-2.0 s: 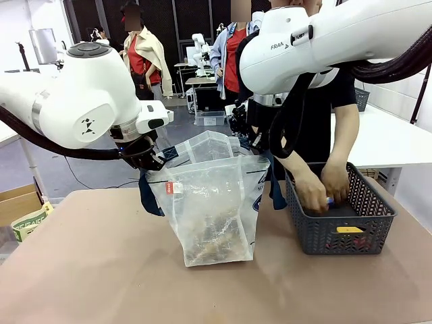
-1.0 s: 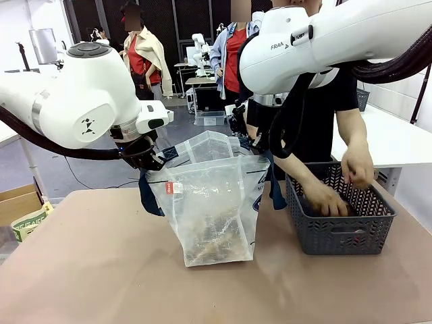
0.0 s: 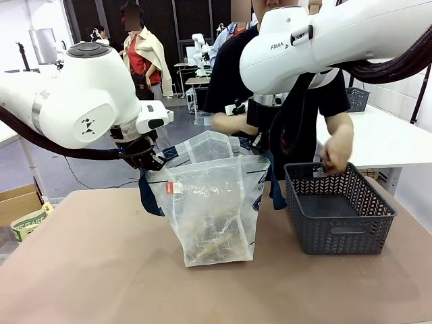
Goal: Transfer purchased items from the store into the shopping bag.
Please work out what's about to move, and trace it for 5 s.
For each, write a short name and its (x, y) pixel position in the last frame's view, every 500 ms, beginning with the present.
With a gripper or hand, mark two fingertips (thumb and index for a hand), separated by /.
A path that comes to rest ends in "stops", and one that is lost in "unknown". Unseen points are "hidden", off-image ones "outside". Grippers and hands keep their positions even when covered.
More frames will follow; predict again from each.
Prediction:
dark gray plastic basket: (339, 209) (339, 209) (339, 209) (339, 209) (339, 209) (339, 209) (339, 209) (339, 209) (339, 209) (332, 187) (335, 155)
yellow utility knife: hidden (202, 83) (201, 163) (213, 221) (214, 228) (215, 234) stops
red-handled tool: (327, 165) hidden (209, 124) (206, 140) hidden hidden hidden hidden hidden hidden hidden
pink and black tool: (283, 141) (214, 99) hidden hidden hidden hidden hidden hidden hidden hidden hidden
hand on the left: outside (205, 82)/(208, 94) (204, 142)/(193, 159) (203, 152)/(189, 166) (210, 152)/(199, 165) (217, 152)/(210, 163) (222, 155)/(216, 165) (224, 161)/(217, 170) (224, 174)/(219, 185) (275, 171)/(272, 184) (298, 149)/(298, 161)
hand on the right: (323, 159)/(327, 171) outside (206, 118)/(209, 129) (203, 127)/(210, 135) (248, 124)/(250, 134) (293, 121)/(291, 132) (311, 127)/(308, 137) (306, 152)/(303, 157) (316, 161)/(308, 176) (309, 146)/(307, 160) (308, 135)/(304, 140)

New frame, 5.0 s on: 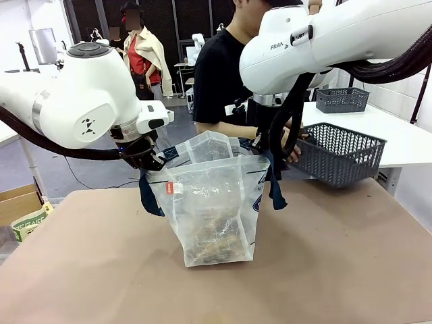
translucent shopping bag with navy handles: (210, 199) (214, 201) (216, 202) stops
dark gray plastic basket: (335, 155) (345, 131) (360, 127) (376, 127) (385, 128) stops
hand on the left: (298, 149)/(298, 161) (322, 124)/(331, 133) (343, 119)/(354, 126) (363, 119)/(375, 126) (375, 113)/(390, 126) (300, 156)/(299, 167) (279, 181)/(273, 190) (281, 180)/(276, 189) (283, 179)/(278, 188) stops
hand on the right: (308, 135)/(304, 140) (311, 115)/(307, 121) (322, 115)/(321, 123) (335, 121)/(339, 130) (347, 109)/(345, 129) outside outside outside outside (314, 91)/(318, 94) (319, 94)/(321, 98)
robot's left gripper: (153, 179)/(153, 179) (163, 176)/(163, 176) (176, 173)/(175, 173) (175, 174)/(174, 174) (173, 175)/(173, 175) (180, 173)/(179, 173) (195, 172)/(195, 172) (197, 170)/(197, 170) (199, 170)/(199, 169) (204, 167)/(204, 167) (210, 165)/(206, 164)
robot's right gripper: (264, 169)/(263, 169) (256, 169)/(255, 169) (249, 169)/(248, 169) (249, 171)/(249, 171) (249, 173)/(249, 173) (247, 172)/(247, 172) (234, 172)/(234, 172) (232, 172)/(231, 172) (231, 172)/(230, 172) (226, 170)/(226, 170) (225, 171)/(224, 171)

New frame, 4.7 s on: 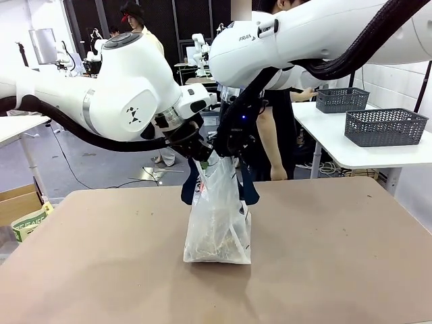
dark gray plastic basket: (342, 100) (338, 103) (340, 108) (354, 113) (358, 113) stops
hand on the right: (314, 91)/(318, 94) (322, 96)/(323, 101) (331, 102)/(330, 108) (344, 107)/(342, 113) (333, 94)/(334, 100) outside outside outside outside outside outside
robot's left gripper: (206, 167)/(206, 167) (215, 162)/(205, 160) (229, 162)/(207, 158) (225, 155)/(200, 152) (229, 158)/(205, 155) (231, 160)/(207, 157) (232, 157)/(208, 155) (230, 161)/(206, 158) (224, 168)/(199, 162) (219, 174)/(195, 168) (216, 172)/(203, 168)
robot's right gripper: (226, 171)/(225, 171) (225, 170)/(224, 170) (224, 170)/(223, 170) (224, 171)/(223, 171) (223, 172)/(223, 172) (223, 172)/(222, 172) (218, 172)/(218, 172) (215, 172)/(215, 172) stops

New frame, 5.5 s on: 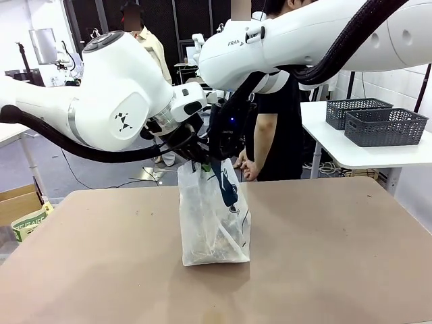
translucent shopping bag with navy handles: (213, 210) (213, 210) (213, 210) (214, 208) (214, 206) (215, 203) (216, 200) (217, 199) (217, 199) (217, 199) (207, 195)
hand on the left: (243, 166)/(245, 177) (244, 168)/(247, 178) (245, 170)/(249, 179) stops
hand on the right: (238, 159)/(234, 167) (241, 160)/(238, 167) (244, 161)/(242, 168) (246, 161)/(244, 168) (248, 161)/(246, 167) outside outside outside outside outside (248, 158)/(246, 165)
robot's right gripper: (215, 172)/(214, 172) (215, 172)/(214, 172) (215, 172)/(214, 172) (221, 171)/(212, 170) (237, 162)/(213, 157) (264, 160)/(239, 156) (284, 143)/(269, 146) (296, 151)/(285, 151) (299, 155)/(289, 155) stops

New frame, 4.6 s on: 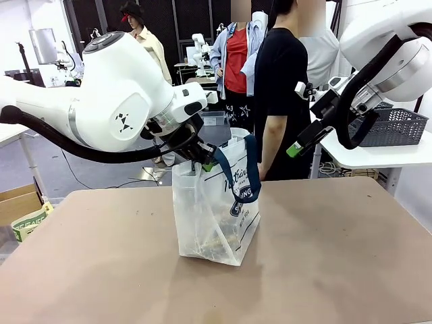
translucent shopping bag with navy handles: (217, 199) (205, 194) (162, 182) (122, 171) (99, 169) (85, 180) (72, 190) (67, 197) stops
yellow utility knife: (217, 238) (208, 235) (163, 220) (122, 206) (100, 203) (89, 213) (79, 223) (77, 231) (79, 234) stops
robot's left gripper: (210, 169)/(209, 169) (197, 160)/(196, 160) (156, 133)/(155, 133) (118, 130)/(117, 129) (86, 125)/(86, 125) (58, 133)/(58, 133) (51, 146)/(50, 146) (53, 167)/(53, 167) (53, 168)/(52, 168) (52, 166)/(51, 166) (49, 166)/(46, 165)

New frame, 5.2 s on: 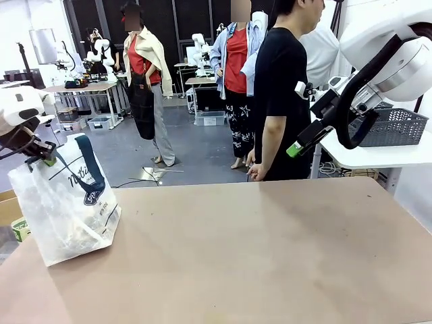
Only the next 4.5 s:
robot's left gripper: (51, 163)/(42, 161) (53, 157)/(29, 151) (52, 148)/(20, 141) (52, 146)/(18, 141) (50, 144)/(16, 139) (50, 145)/(16, 140) (50, 145)/(16, 140) (59, 135)/(33, 126) (88, 127)/(78, 117) (111, 144)/(110, 131)

